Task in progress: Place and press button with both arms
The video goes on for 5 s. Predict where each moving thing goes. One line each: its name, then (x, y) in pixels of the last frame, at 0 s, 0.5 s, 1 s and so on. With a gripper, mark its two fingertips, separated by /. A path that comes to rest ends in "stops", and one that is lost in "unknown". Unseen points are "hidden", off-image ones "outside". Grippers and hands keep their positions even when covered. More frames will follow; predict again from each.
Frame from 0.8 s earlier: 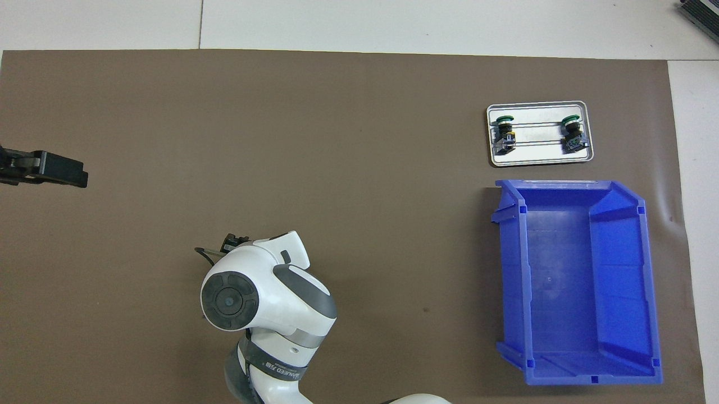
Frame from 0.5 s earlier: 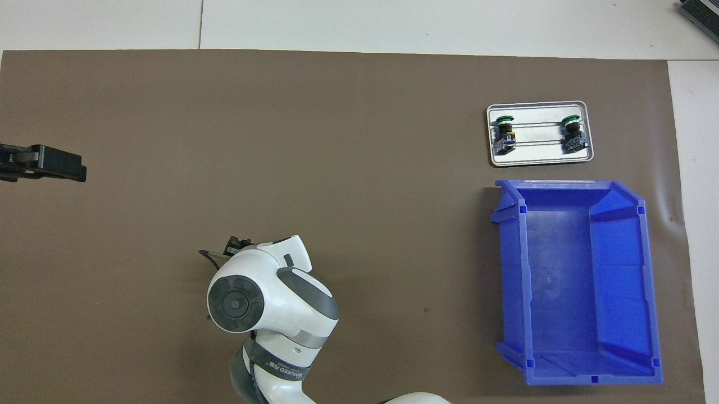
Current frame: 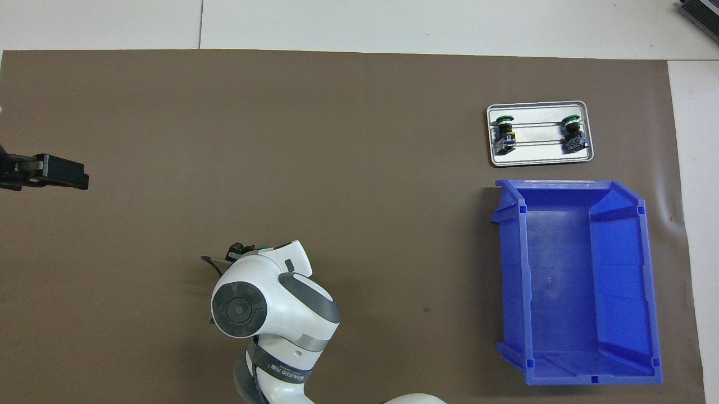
green push button with black body: hidden hidden hidden hidden hidden (585, 235) (563, 254) (560, 256) stops
robot's left gripper: (80, 180)/(16, 182) (93, 200)/(33, 200) stops
robot's right gripper: (288, 263)/(255, 251) (278, 259)/(261, 252) (302, 234)/(284, 228) (440, 175)/(417, 170) (596, 200)/(572, 199) (585, 235)/(565, 233) (569, 256)/(551, 254) (588, 256)/(548, 251) (648, 233)/(598, 226) outside/(668, 199) outside/(669, 190)

